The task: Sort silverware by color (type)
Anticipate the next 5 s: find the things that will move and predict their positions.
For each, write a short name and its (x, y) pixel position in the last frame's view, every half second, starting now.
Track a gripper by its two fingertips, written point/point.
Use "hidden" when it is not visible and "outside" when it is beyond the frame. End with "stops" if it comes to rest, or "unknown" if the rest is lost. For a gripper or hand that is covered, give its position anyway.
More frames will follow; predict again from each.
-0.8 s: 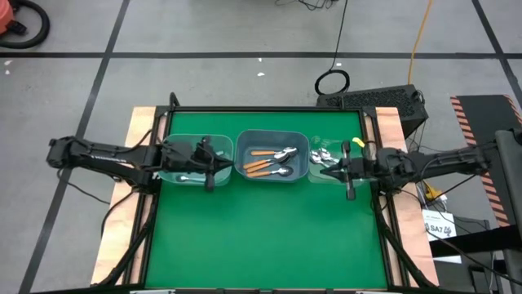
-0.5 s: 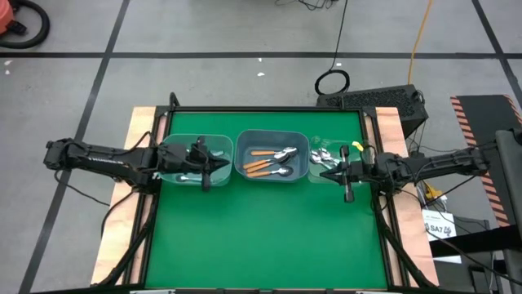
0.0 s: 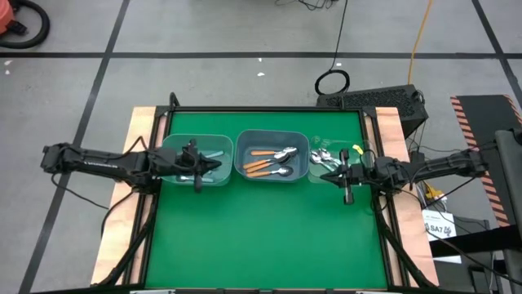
robot's left gripper: (222, 163)/(222, 163) (215, 164)/(215, 164) (208, 164)/(208, 164) (202, 161)/(202, 161) (205, 162)/(205, 163) (204, 168)/(204, 168) stops

